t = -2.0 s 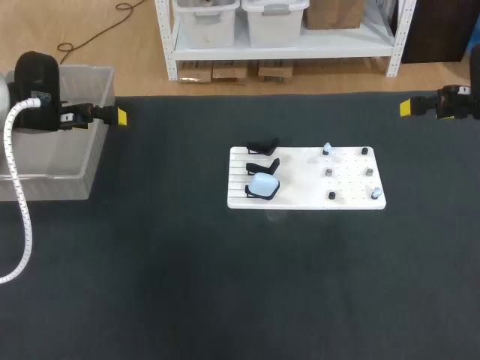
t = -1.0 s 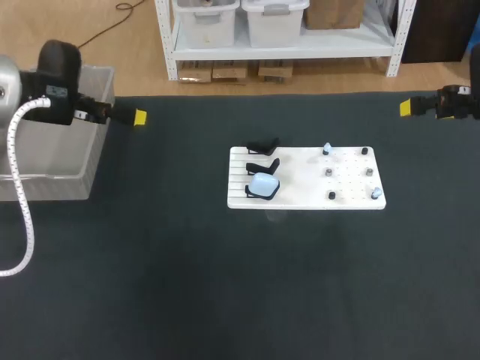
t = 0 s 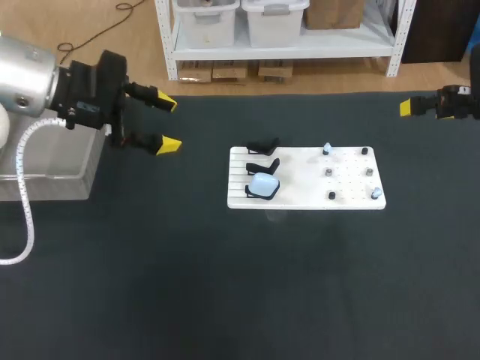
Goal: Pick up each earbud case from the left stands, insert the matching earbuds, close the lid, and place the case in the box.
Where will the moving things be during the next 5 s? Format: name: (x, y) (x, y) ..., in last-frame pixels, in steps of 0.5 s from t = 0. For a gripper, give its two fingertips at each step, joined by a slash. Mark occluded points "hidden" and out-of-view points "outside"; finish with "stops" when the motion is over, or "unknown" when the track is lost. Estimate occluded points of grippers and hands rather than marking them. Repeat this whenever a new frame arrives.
robot's left gripper: (174, 107)/(178, 144) (197, 134)/(194, 170) (219, 151)/(218, 184) (238, 169)/(237, 200) (246, 174)/(248, 196) (251, 174)/(253, 196) (254, 175)/(256, 196) (257, 176)/(259, 197) (260, 176)/(261, 195) (262, 177)/(262, 192) (263, 181)/(263, 190)

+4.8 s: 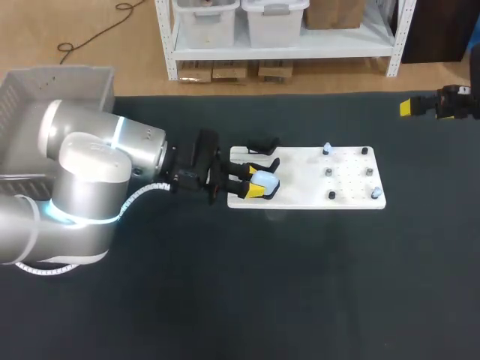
light blue earbud case: (264, 182) (259, 172) (253, 156) (252, 154) (260, 156) stops
robot's left gripper: (263, 181)/(263, 189) (260, 170)/(260, 179) (254, 150)/(253, 160) (253, 151)/(253, 160) (263, 154)/(263, 164) stops
robot's right gripper: (403, 112)/(436, 114) (403, 112)/(436, 114) (403, 112)/(436, 114) (403, 112)/(436, 114) (398, 114)/(431, 115) (369, 138)/(400, 129) (335, 162)/(368, 150) (310, 174)/(344, 160) (282, 180)/(319, 165) (267, 174)/(303, 161) (262, 170)/(298, 159)

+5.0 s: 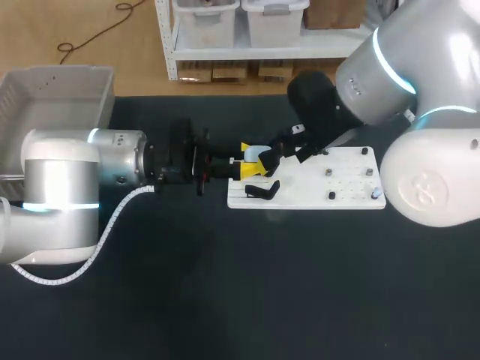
robot's right gripper: (262, 170)/(298, 159) (260, 169)/(296, 158) (261, 167)/(298, 158) (262, 164)/(299, 156) (264, 143)/(301, 135) (319, 145)/(360, 134) (358, 174)/(403, 160) (365, 197)/(402, 181) (368, 196)/(391, 184) (373, 199)/(389, 189) (374, 198)/(388, 189)

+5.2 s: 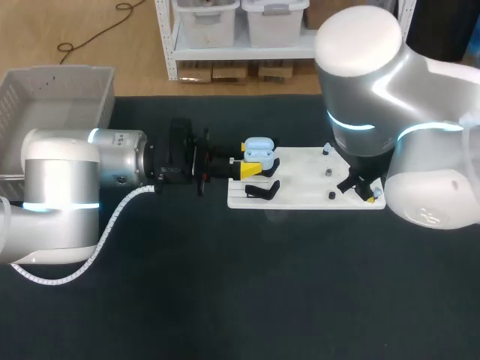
light blue earbud: (377, 193) (377, 193) (377, 193) (374, 188) (369, 181) (365, 173) (322, 159) (301, 153) (297, 155) (292, 155) (287, 153)
robot's right gripper: (373, 198)/(387, 188) (373, 199)/(387, 189) (375, 197)/(385, 190) (377, 197)/(385, 192) (376, 194)/(383, 189) (359, 177)/(368, 174) (314, 159)/(324, 156) (301, 156)/(310, 154) (299, 159)/(309, 158) (287, 153)/(296, 153) (282, 153)/(292, 153)

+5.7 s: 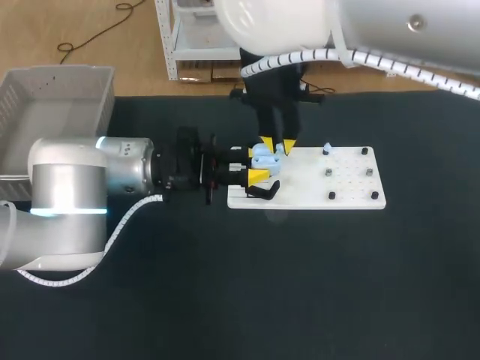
light blue earbud: (280, 150) (275, 152) (271, 153) (270, 154) (269, 154) (270, 156) (271, 157) stops
robot's right gripper: (279, 152)/(288, 153) (268, 152)/(276, 153) (270, 155)/(278, 156) (270, 157)/(278, 158) (270, 156)/(278, 157) (271, 158)/(279, 158) (271, 159)/(280, 160) (263, 155)/(282, 157) (284, 132)/(305, 133) (329, 126)/(352, 129) (332, 129)/(353, 133)

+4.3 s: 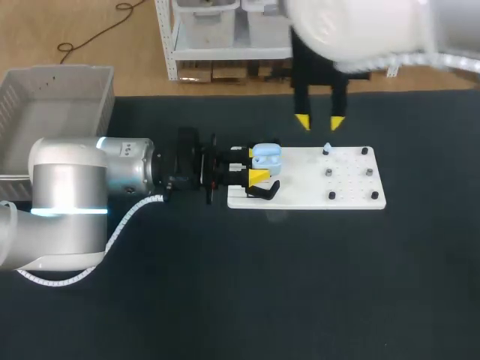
robot's right gripper: (314, 127)/(334, 128) (331, 128)/(351, 132) (329, 130)/(348, 132) (325, 134)/(344, 140) (321, 147)/(338, 154) (321, 149)/(337, 156) (323, 147)/(337, 153) (322, 148)/(335, 154) (325, 149)/(332, 152) (326, 149)/(332, 152) (326, 145)/(333, 148)

